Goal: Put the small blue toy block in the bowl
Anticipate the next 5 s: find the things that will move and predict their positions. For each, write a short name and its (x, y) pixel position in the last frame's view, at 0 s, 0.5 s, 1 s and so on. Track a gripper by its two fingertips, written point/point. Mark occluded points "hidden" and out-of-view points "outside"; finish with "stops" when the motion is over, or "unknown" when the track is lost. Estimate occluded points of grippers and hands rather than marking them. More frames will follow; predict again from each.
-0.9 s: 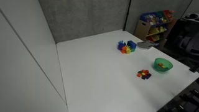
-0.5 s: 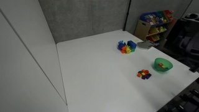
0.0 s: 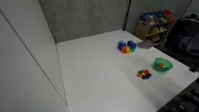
gripper: outside outside/(192, 39) (182, 44)/(173, 46) (171, 49)/(162, 51) (170, 51)/(161, 53) (159, 56)/(150, 57) (149, 60)/(141, 61) (146, 63)/(139, 64) (145, 67)/(138, 68) (145, 69)/(137, 71) (147, 72)/(139, 73)

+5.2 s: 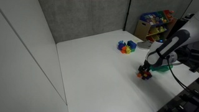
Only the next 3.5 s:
small orange block: (143, 71) (142, 71) (144, 65) (154, 60) (161, 65) stops
gripper: (147, 72)/(140, 73) (145, 72)/(142, 72) (146, 66)/(143, 66) (156, 61)/(153, 61) (169, 61)/(163, 61) (171, 59)/(161, 59) (169, 49)/(160, 51) unknown

